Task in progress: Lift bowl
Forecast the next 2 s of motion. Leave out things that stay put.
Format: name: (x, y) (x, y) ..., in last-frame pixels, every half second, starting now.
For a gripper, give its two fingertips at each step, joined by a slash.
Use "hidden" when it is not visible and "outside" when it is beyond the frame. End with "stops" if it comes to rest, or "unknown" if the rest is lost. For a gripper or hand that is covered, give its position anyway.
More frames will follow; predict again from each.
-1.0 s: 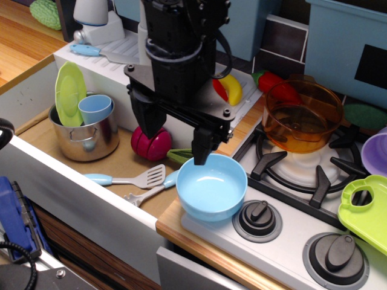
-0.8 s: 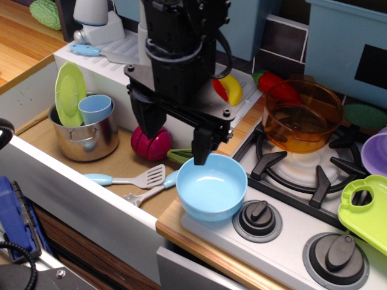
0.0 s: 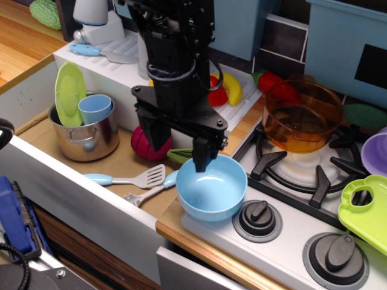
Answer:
light blue bowl: (212, 187) (212, 187) (209, 181) (221, 169) (232, 149)
black gripper: (156, 151)/(200, 172) (165, 167)/(202, 185) (174, 179)/(192, 188) (182, 164)/(196, 170) (189, 141)/(201, 146)

